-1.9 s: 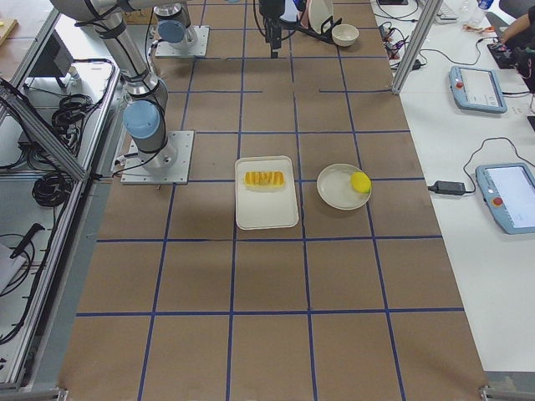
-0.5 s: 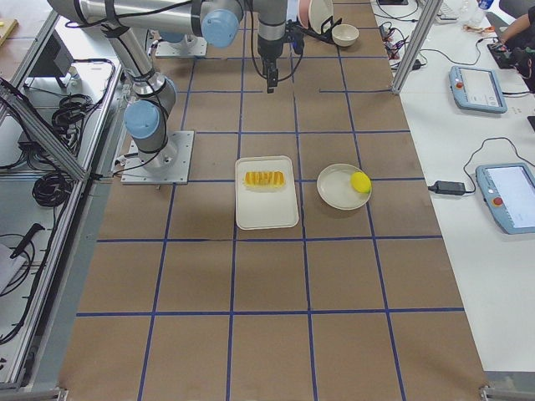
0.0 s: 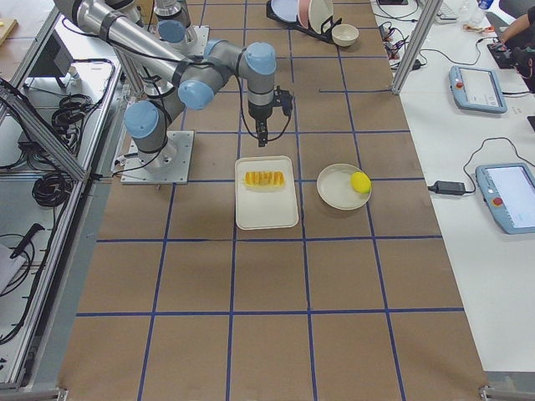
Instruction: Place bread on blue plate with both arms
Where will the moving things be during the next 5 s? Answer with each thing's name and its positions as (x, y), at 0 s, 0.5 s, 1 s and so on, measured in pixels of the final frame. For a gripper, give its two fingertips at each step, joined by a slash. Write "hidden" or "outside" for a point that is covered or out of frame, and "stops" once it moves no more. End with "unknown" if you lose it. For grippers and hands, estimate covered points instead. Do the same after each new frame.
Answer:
yellow ridged bread: (264, 179) (264, 179) (264, 179) (264, 179) (264, 179) (264, 179) (264, 178) (263, 177) (261, 160) (257, 135) (256, 118)
robot's left gripper: outside outside outside outside outside outside (289, 2)/(290, 4) (290, 2)/(290, 2) outside outside outside
robot's right gripper: (258, 132)/(261, 149) (253, 152)/(254, 169) (261, 166)/(262, 183) (265, 174)/(265, 191) (264, 172)/(265, 189) (262, 168)/(263, 186) (263, 169)/(264, 185) (262, 176)/(263, 180) (260, 169)/(261, 171) (255, 140)/(255, 142) (257, 108)/(258, 109)

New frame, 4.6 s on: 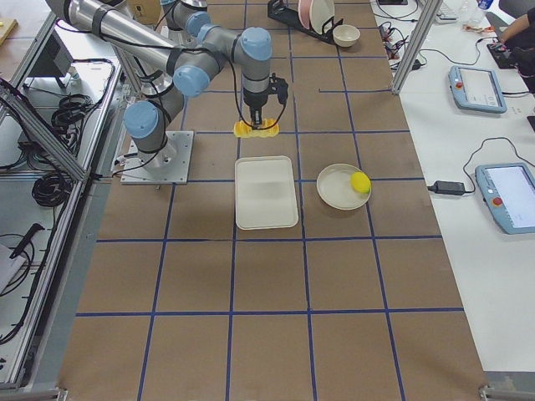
yellow ridged bread: (256, 129) (256, 115) (256, 100) (257, 90) (258, 88) (258, 86) (258, 83) (266, 78) (273, 76) (279, 78) (285, 80)
blue plate: hidden hidden hidden (284, 42) (287, 61) (290, 78) (291, 83) stops
robot's left gripper: outside outside (282, 3)/(282, 4) (289, 33)/(289, 33) (297, 59)/(296, 59) (300, 61)/(299, 63) (299, 21)/(298, 27) outside outside outside outside
robot's right gripper: (255, 129)/(256, 131) (258, 104)/(258, 106) (257, 96)/(257, 97) (256, 89)/(256, 90) (257, 86)/(257, 87) (258, 85)/(258, 86) (258, 82)/(258, 83) (263, 76)/(263, 78) (278, 76)/(278, 77) (287, 79)/(287, 80) (285, 81)/(286, 82)

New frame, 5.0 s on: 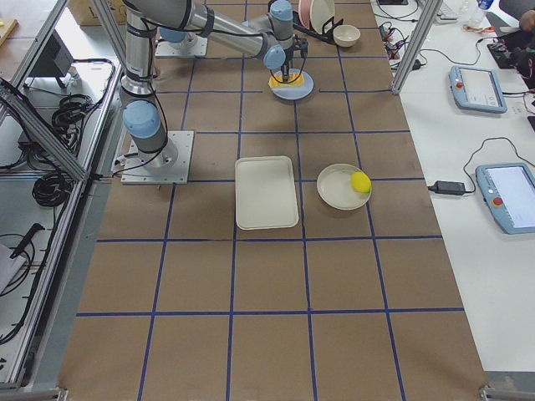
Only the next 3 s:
robot's right gripper: (285, 81)/(285, 82) (285, 79)/(286, 83) (288, 72)/(289, 86) (299, 65)/(300, 79) (303, 63)/(305, 78) (293, 61)/(295, 75) (269, 42)/(271, 57)

